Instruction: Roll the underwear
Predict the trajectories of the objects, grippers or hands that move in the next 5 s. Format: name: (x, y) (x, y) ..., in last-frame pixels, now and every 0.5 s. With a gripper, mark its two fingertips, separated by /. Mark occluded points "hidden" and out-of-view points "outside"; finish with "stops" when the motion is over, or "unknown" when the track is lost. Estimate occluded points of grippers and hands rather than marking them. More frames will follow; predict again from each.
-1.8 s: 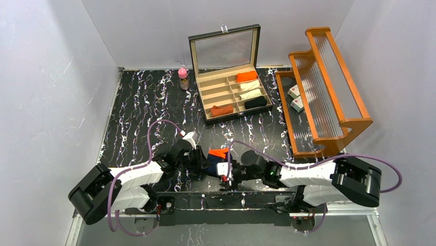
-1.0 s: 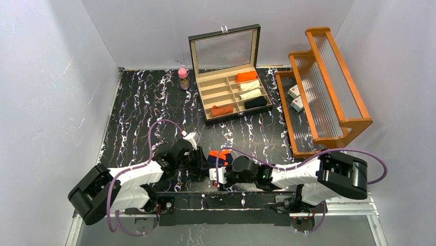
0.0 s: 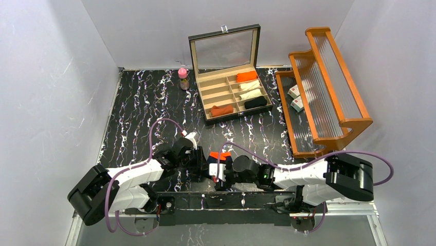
navy underwear with orange waistband: (219, 164) (218, 164) (215, 164) (217, 166) (218, 165) (220, 164) (221, 163) (222, 163) (225, 161) (228, 160) (230, 160)
robot's left gripper: (204, 167)/(209, 167) (204, 167)/(209, 167) (200, 167)/(210, 166) (200, 165)/(212, 163) (205, 164)/(212, 163) (199, 162)/(211, 159) (198, 164)/(211, 162) (209, 163)/(217, 161) (216, 159)/(222, 158) stops
robot's right gripper: (214, 181)/(214, 168) (215, 172)/(216, 169) (217, 172)/(217, 171) (220, 172)/(220, 171) (222, 169)/(222, 169) (222, 167)/(222, 167) (224, 165)/(224, 165) (225, 166)/(225, 166) (225, 162)/(228, 163) (231, 158)/(241, 156) (238, 153)/(248, 151)

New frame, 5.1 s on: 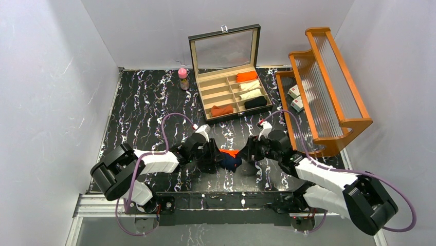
navy underwear with orange waistband: (230, 160) (229, 159) (228, 159) (230, 159) (230, 160) (230, 160) (228, 163) (223, 167) (221, 171) stops
robot's left gripper: (218, 158)/(223, 158) (219, 158)/(224, 158) (216, 159)/(223, 158) (213, 160)/(224, 158) (216, 156)/(227, 152) (221, 153)/(224, 152) (219, 156)/(222, 155) (214, 159)/(218, 158) (208, 163)/(215, 161) (206, 164)/(218, 159) (215, 161)/(217, 160)
robot's right gripper: (238, 153)/(246, 151) (226, 161)/(232, 154) (229, 157)/(229, 157) (232, 156)/(232, 156) (230, 157)/(231, 157) (230, 156)/(232, 156) (227, 157)/(234, 148) (218, 169)/(224, 159) (221, 169)/(221, 168) (223, 170)/(223, 170) (220, 169)/(224, 166)

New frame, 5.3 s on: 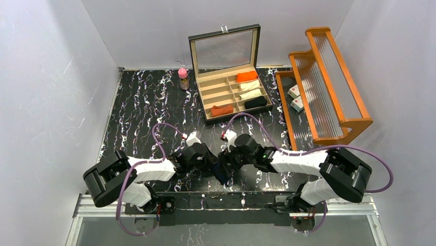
navy underwear with orange waistband: (219, 172) (219, 172) (219, 171) (221, 163) (222, 161) (220, 165) (219, 168) (218, 170) (216, 153) (213, 124) (214, 103)
robot's left gripper: (215, 160)/(217, 159) (214, 161)/(216, 160) (209, 162)/(216, 158) (197, 161)/(210, 152) (206, 163)/(217, 152) (212, 162)/(220, 152) (214, 163)/(220, 156) (216, 161)/(219, 158) (216, 148)/(220, 146) (218, 109)/(222, 109) (223, 96)/(227, 98)
robot's right gripper: (218, 171)/(227, 162) (215, 177)/(223, 168) (215, 174)/(221, 169) (221, 162)/(227, 159) (219, 163)/(224, 160) (216, 166)/(221, 163) (215, 171)/(219, 168) (213, 172)/(219, 168) (223, 170)/(236, 162) (233, 170)/(246, 163) (234, 170)/(247, 162)

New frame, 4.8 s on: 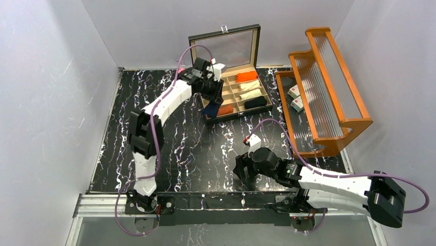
navy underwear with orange waistband: (212, 108) (218, 97) (217, 98) (216, 99) (217, 100) (217, 101) stops
robot's left gripper: (219, 100)/(222, 102) (226, 89)/(229, 92) (226, 93)/(228, 97) (225, 93)/(227, 97) (225, 97)/(227, 101) (228, 103)/(229, 107) (228, 106)/(229, 108) (226, 103)/(230, 108) (227, 98)/(232, 104) (220, 100)/(226, 109) (219, 91)/(226, 101)

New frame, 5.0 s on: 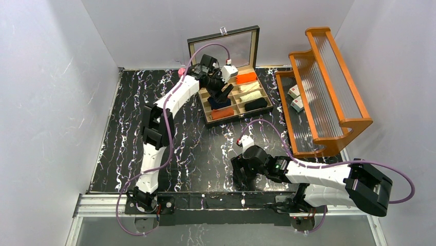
robot's left gripper: (219, 91)/(226, 101) (217, 92)/(224, 102) (215, 94)/(223, 104) (215, 99)/(221, 107) (216, 100)/(221, 106) (217, 101)/(221, 107) (218, 103)/(220, 106) (217, 104)/(221, 110) (217, 106)/(222, 112) (217, 101)/(225, 110) (220, 97)/(228, 106)

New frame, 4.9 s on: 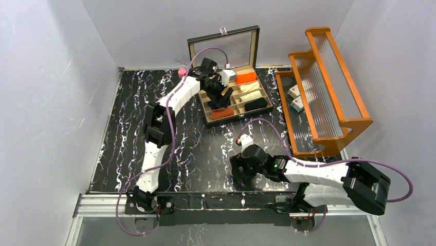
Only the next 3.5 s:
robot's left gripper: (219, 98)/(227, 107) (220, 101)/(228, 109) (220, 103)/(227, 111) (221, 102)/(229, 111) (220, 80)/(232, 92) (169, 82)/(191, 85) (128, 122)/(148, 110) (125, 124)/(145, 111)
robot's right gripper: (233, 171)/(246, 163) (233, 172)/(246, 163) (233, 172)/(247, 163) (228, 158)/(243, 149) (237, 140)/(255, 134) (239, 105)/(257, 103) (252, 95)/(270, 97) (249, 101)/(267, 103)

